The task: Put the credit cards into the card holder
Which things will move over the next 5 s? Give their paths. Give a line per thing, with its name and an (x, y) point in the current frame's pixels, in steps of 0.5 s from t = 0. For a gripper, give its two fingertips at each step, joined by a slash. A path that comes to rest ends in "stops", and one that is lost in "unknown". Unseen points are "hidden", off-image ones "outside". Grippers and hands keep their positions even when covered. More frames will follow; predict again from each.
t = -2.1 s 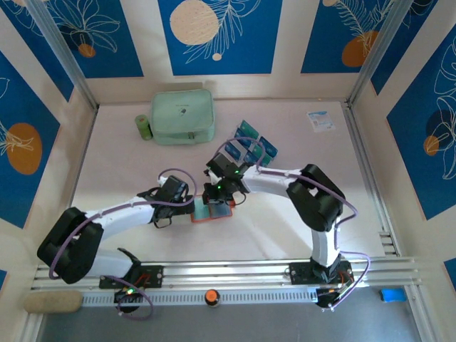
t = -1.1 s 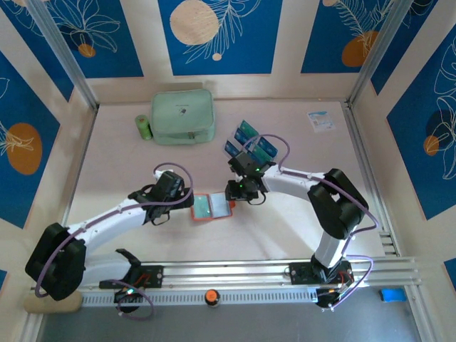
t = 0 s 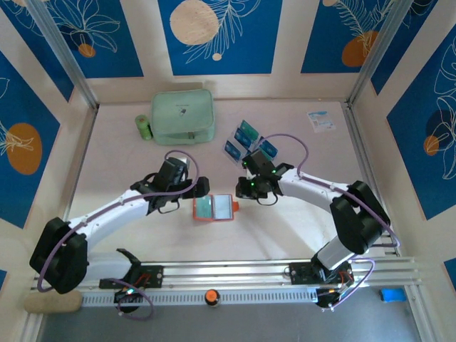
robot's left gripper: (182, 188)/(205, 185) (194, 195)/(216, 194) (193, 199)/(216, 199) (192, 202)/(215, 202) (192, 202)/(211, 203) (192, 202)/(209, 203) (192, 202)/(209, 203) (192, 201)/(210, 203) (177, 198)/(200, 198) (161, 203)/(185, 201) (163, 204)/(187, 202)
robot's right gripper: (240, 193)/(243, 194) (229, 191)/(229, 191) (226, 196)/(227, 196) (221, 200)/(221, 200) (221, 199)/(221, 199) (222, 198)/(226, 199) (219, 199)/(224, 200) (215, 196)/(220, 197) (206, 193)/(215, 196) (192, 196)/(202, 199) (193, 197)/(203, 201)

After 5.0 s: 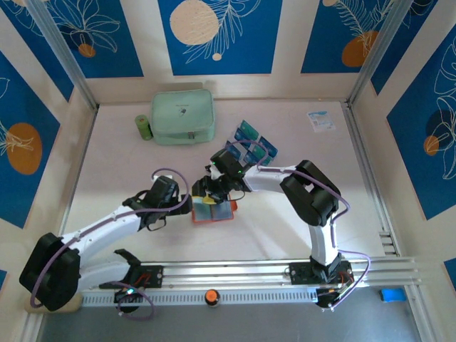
blue credit card: (252, 160) (252, 160) (252, 160) (252, 160) hidden hidden (253, 163) (253, 164) (252, 163) (250, 159) (238, 170)
robot's left gripper: (163, 204)/(187, 202) (172, 204)/(194, 203) (177, 202)/(197, 201) (180, 206)/(200, 206) (181, 206)/(201, 205) (179, 207)/(200, 206) stops
robot's right gripper: (193, 197)/(203, 201) (193, 198)/(203, 203) (194, 198)/(202, 202) (197, 194)/(205, 198) (223, 183)/(232, 186) (248, 157)/(258, 157) (252, 155)/(259, 153) (253, 158)/(258, 156) (253, 158)/(255, 157) (252, 155)/(252, 155) (236, 160)/(236, 159)

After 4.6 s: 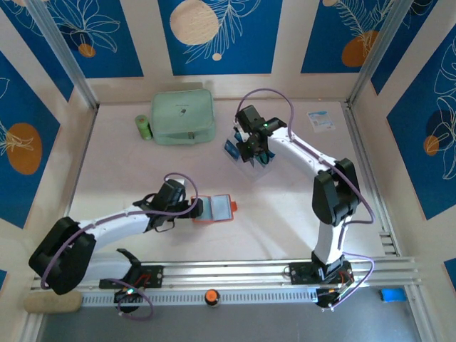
blue credit card: (250, 158) (235, 173) (220, 188) (211, 198) (212, 201) (212, 204) (213, 206) (213, 208) (211, 209) (208, 210) (207, 210)
robot's right gripper: (249, 152)/(250, 152) (232, 168)/(233, 168) (218, 190)/(218, 190) (219, 195)/(219, 195) (218, 197)/(218, 197) (218, 200)/(219, 200) (219, 202)/(219, 202) (218, 205)/(218, 205) (220, 207)/(220, 207) (213, 208)/(213, 208) (215, 201)/(222, 201)

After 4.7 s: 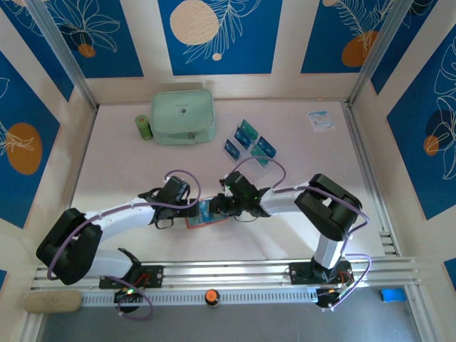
orange card holder: (207, 212) (209, 211) (211, 210) (214, 209) (218, 207) (218, 207) (218, 207) stops
blue credit card: (206, 211) (208, 210) (211, 209) (214, 208) (219, 207) (219, 207) (218, 207) (214, 208) stops
robot's right gripper: (210, 208)/(214, 209) (219, 194)/(227, 194) (227, 204)/(235, 203) (242, 201)/(242, 201) (240, 199)/(247, 198) (229, 198)/(229, 198) (224, 201)/(224, 201) (219, 202)/(220, 202) (215, 203)/(215, 203) (226, 191)/(231, 190) (236, 198)/(237, 198)

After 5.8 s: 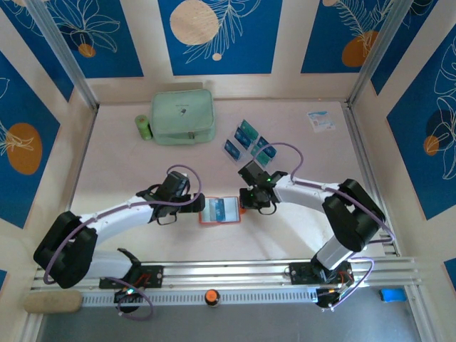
blue credit card: (218, 209) (218, 209) (218, 209) (214, 210) (210, 210) (209, 210) (209, 210) (208, 210) stops
robot's left gripper: (178, 203)/(200, 202) (178, 207)/(200, 207) (177, 208)/(200, 208) (177, 208)/(199, 208) (177, 208)/(199, 208) (174, 207)/(197, 208) (170, 209)/(193, 210) (170, 209)/(193, 210) (169, 209)/(193, 210) (169, 209)/(192, 209) (166, 207)/(190, 207)
robot's right gripper: (245, 203)/(249, 203) (238, 197)/(240, 198) (223, 206)/(224, 206) (223, 209)/(223, 209) (214, 209)/(214, 209) (217, 203)/(218, 203) (218, 206)/(218, 206) (216, 209)/(217, 209) stops

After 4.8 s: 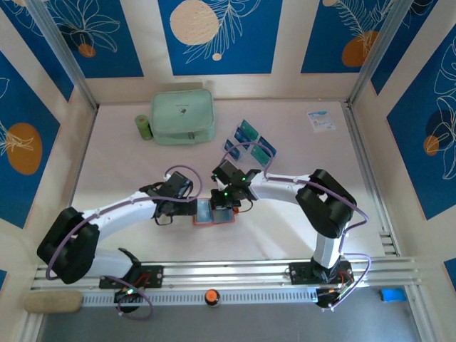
robot's left gripper: (167, 206)/(191, 207) (166, 208)/(190, 208) (167, 209)/(190, 209) (169, 196)/(194, 196) (183, 195)/(207, 197) (189, 200)/(212, 202) (188, 205)/(211, 208) (188, 207)/(209, 209) (188, 207)/(209, 209) (187, 207)/(209, 209) (184, 204)/(207, 207)
robot's right gripper: (214, 207)/(214, 207) (213, 210)/(214, 210) (211, 211)/(211, 211) (217, 200)/(217, 200) (227, 197)/(227, 197) (227, 203)/(227, 203) (222, 204)/(222, 204) (221, 202)/(223, 202) (219, 203)/(225, 203) (217, 201)/(220, 202) (211, 199)/(219, 202)

